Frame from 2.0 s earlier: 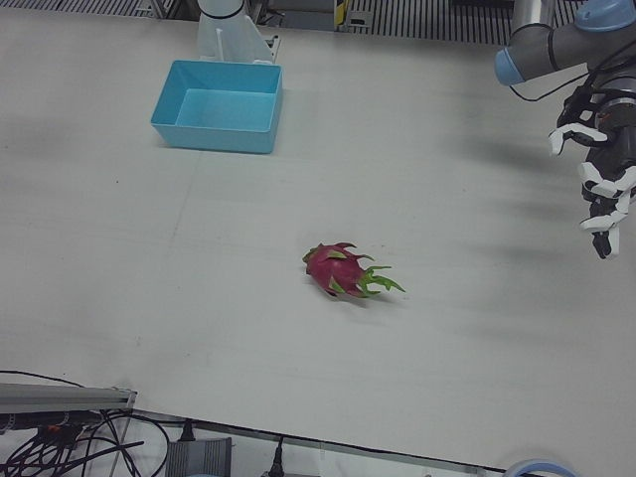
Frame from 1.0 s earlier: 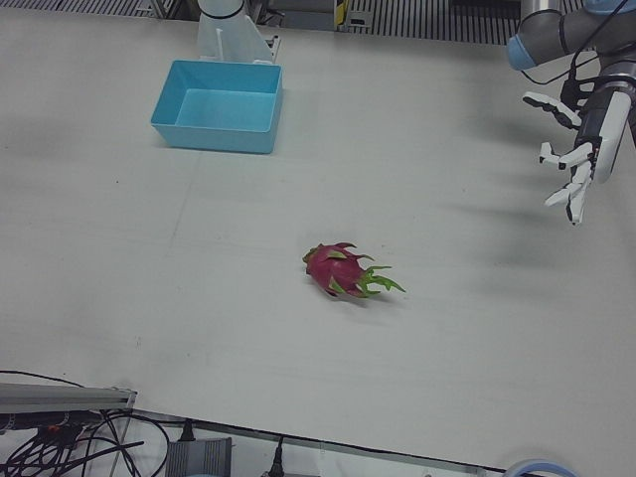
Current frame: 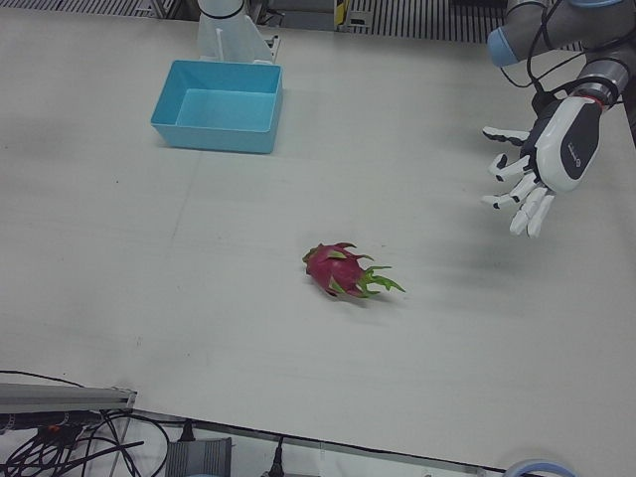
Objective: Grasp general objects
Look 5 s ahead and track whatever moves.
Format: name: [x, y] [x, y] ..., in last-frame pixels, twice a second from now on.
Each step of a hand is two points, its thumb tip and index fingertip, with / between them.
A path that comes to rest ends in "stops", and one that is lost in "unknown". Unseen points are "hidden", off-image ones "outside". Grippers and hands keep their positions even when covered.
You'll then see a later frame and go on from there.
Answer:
five-fingered robot hand: [484, 130]/[498, 179] [457, 160]/[452, 208] [432, 178]/[416, 222] [408, 187]/[386, 225] [371, 183]/[353, 228] [326, 166]/[322, 234] [311, 181]/[299, 250] [315, 206]/[285, 268] [331, 228]/[285, 279] [341, 234]/[291, 282] [345, 241]/[292, 285]

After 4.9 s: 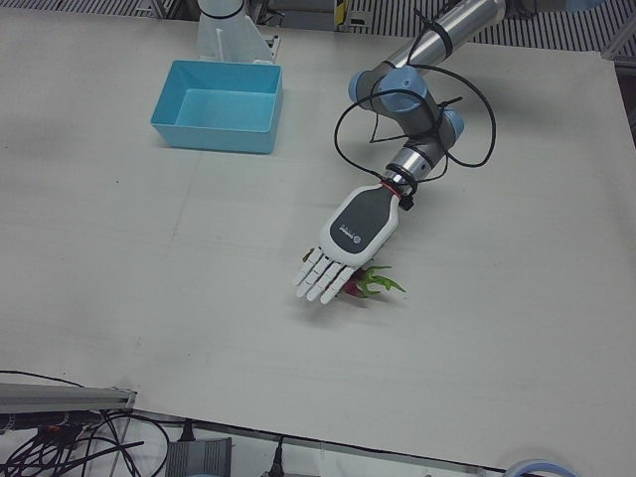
pink dragon fruit: [342, 271] [343, 276] [341, 276] [337, 272] [340, 277] [355, 295] [356, 296] [355, 297] [353, 296] [348, 291] [344, 287]
five-fingered robot hand: [348, 240]/[295, 283] [337, 247]/[283, 290] [334, 252]/[280, 294] [335, 254]/[282, 298] [339, 258]/[290, 298] [349, 266]/[305, 294] [355, 264]/[300, 312] [357, 268]/[303, 318] [357, 271]/[304, 319] [351, 269]/[303, 309] [344, 267]/[302, 299]

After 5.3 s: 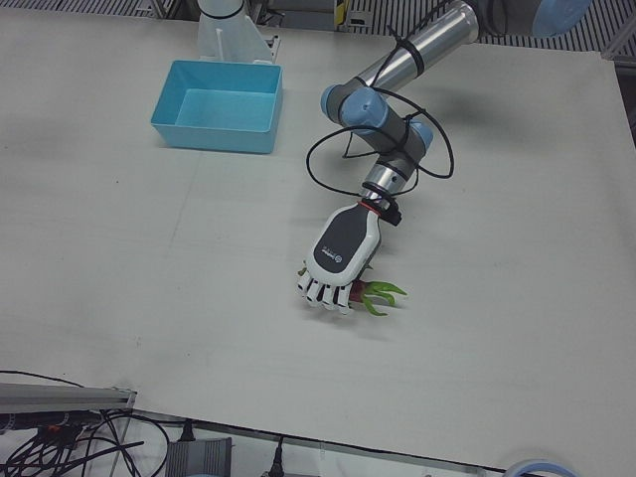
pink dragon fruit: [342, 284] [328, 267] [317, 242] [314, 205] [316, 163] [314, 123] [290, 100] [261, 64] [229, 40] [203, 32] [202, 29]
five-fingered robot hand: [341, 266]/[302, 293] [329, 249]/[289, 279] [321, 221]/[280, 255] [323, 182]/[279, 214] [330, 140]/[282, 167] [334, 100]/[281, 123] [313, 80]/[259, 99] [284, 47]/[231, 62] [250, 26]/[198, 37] [222, 18]/[170, 27] [222, 17]/[169, 21]

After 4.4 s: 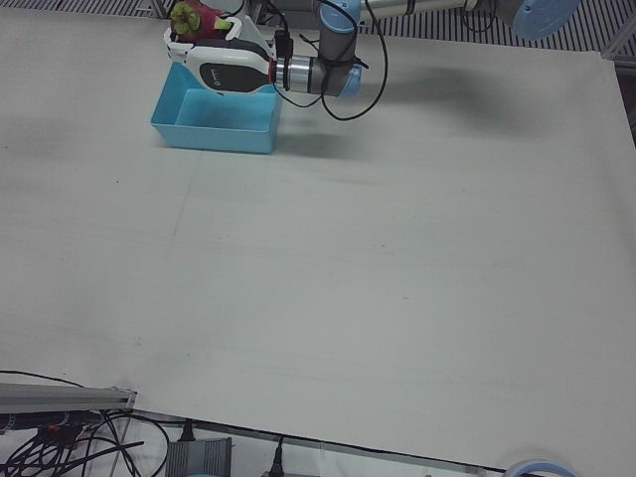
pink dragon fruit: [203, 33] [202, 30] [202, 26] [201, 24] stops
five-fingered robot hand: [222, 19]/[171, 29] [222, 17]/[169, 22] [223, 15]/[167, 16] [223, 12]/[165, 11] [224, 8]/[162, 6] [225, 5]/[159, 2] [228, 4]/[162, 5] [226, 3]/[161, 4] stops

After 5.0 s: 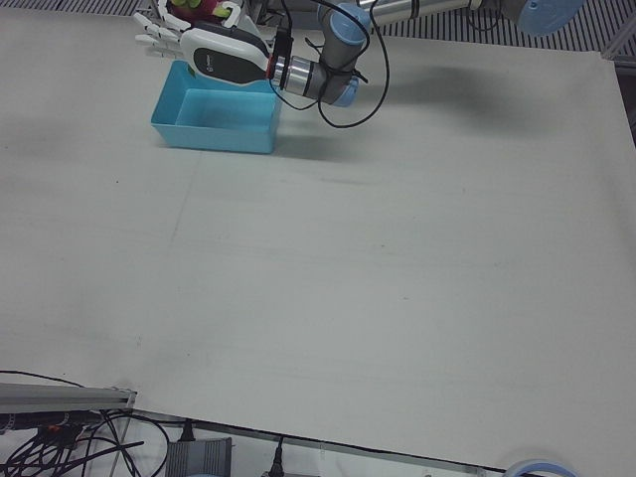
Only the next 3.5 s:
pink dragon fruit: [201, 20] [206, 21] [211, 23] [214, 34] [218, 48] [222, 63] [237, 83] [250, 100]
five-fingered robot hand: [223, 5]/[162, 1] [231, 4]/[169, 5] [239, 3]/[176, 10] [240, 14]/[181, 22] [240, 30]/[186, 36] [241, 40]/[190, 49] [252, 20]/[194, 48] [261, 1]/[197, 48]

